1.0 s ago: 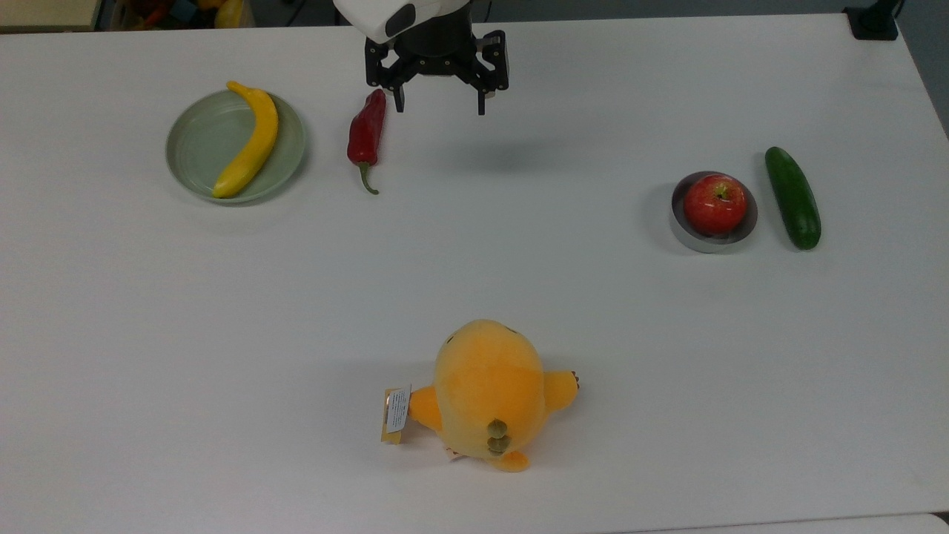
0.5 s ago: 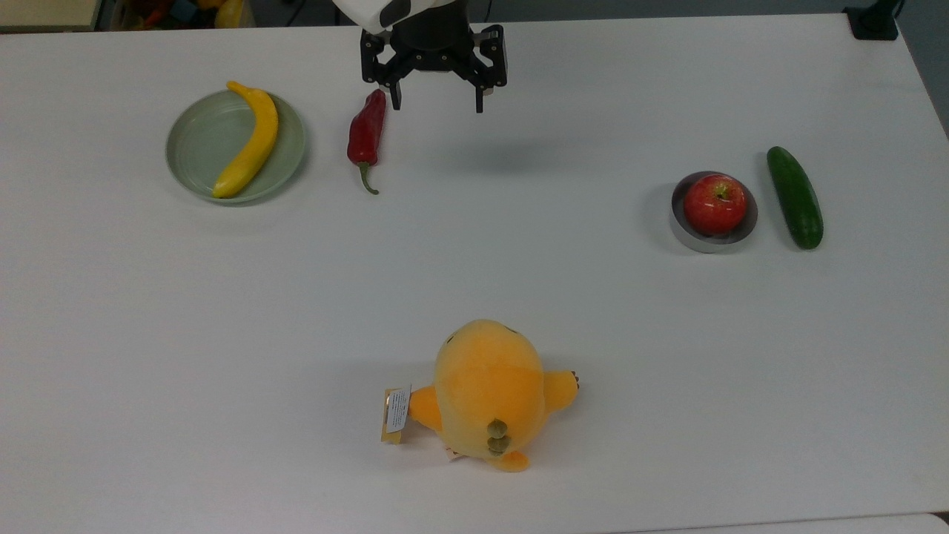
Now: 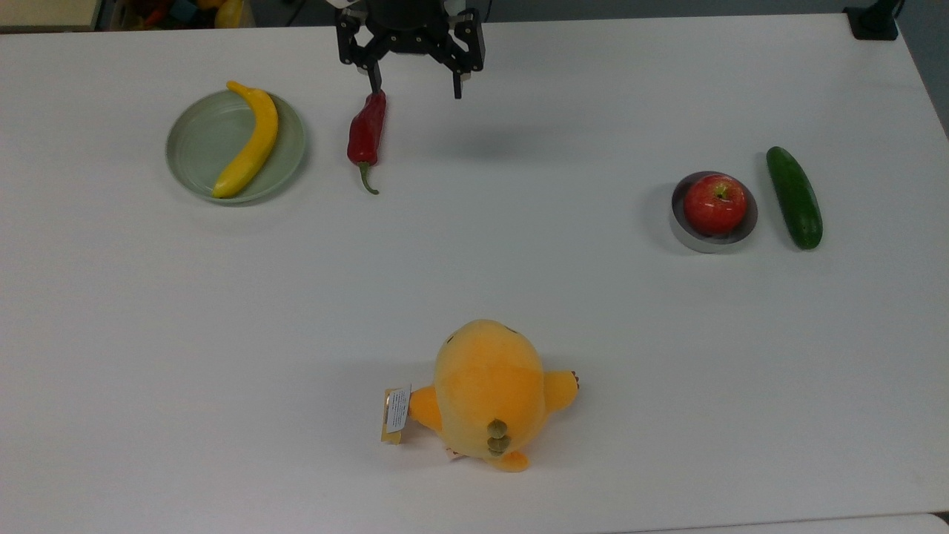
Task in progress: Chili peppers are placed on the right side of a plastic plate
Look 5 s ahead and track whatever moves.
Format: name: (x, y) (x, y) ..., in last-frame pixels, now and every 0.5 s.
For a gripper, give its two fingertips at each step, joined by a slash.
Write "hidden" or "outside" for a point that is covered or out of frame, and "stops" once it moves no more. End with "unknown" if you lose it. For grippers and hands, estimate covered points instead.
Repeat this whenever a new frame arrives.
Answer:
red chili pepper: (366, 135) (366, 135) (366, 135) (366, 135) (355, 136) (338, 139) (279, 140) (192, 134) (131, 132) (134, 153) (141, 157)
gripper: (379, 88)/(454, 92) (350, 66)/(418, 74) (318, 81)/(379, 92) (325, 115)/(381, 127) (339, 141)/(367, 147) (335, 146)/(362, 151) (248, 142)/(279, 147) (144, 121)/(175, 124) (116, 143)/(147, 148) (100, 142)/(163, 152) (90, 138)/(156, 151)

